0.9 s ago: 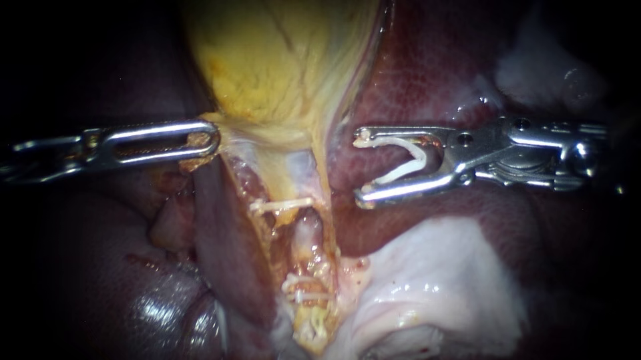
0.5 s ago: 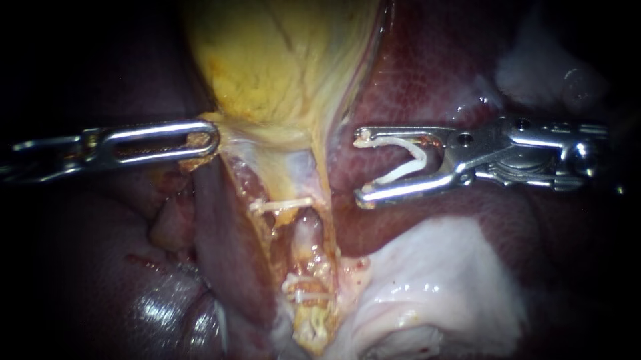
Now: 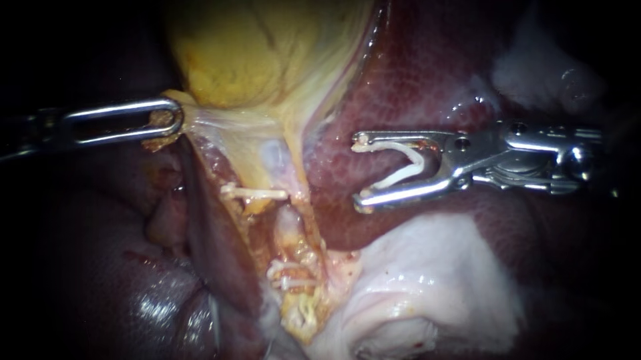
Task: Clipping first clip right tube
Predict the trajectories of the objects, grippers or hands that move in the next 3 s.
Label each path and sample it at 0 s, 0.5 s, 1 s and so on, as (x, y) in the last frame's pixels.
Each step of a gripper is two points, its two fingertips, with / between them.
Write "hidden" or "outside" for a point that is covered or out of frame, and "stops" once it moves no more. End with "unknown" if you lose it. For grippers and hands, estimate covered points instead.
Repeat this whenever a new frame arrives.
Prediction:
white surgical clip: (396, 167) (371, 215) (350, 228) (328, 228) (338, 219) (331, 231) (325, 265)
right gripper: (354, 140)/(355, 204) (335, 190)/(335, 252) (318, 208)/(318, 263) (298, 209)/(293, 261) (307, 202)/(303, 250) (300, 214)/(298, 265) (297, 249)/(296, 300)

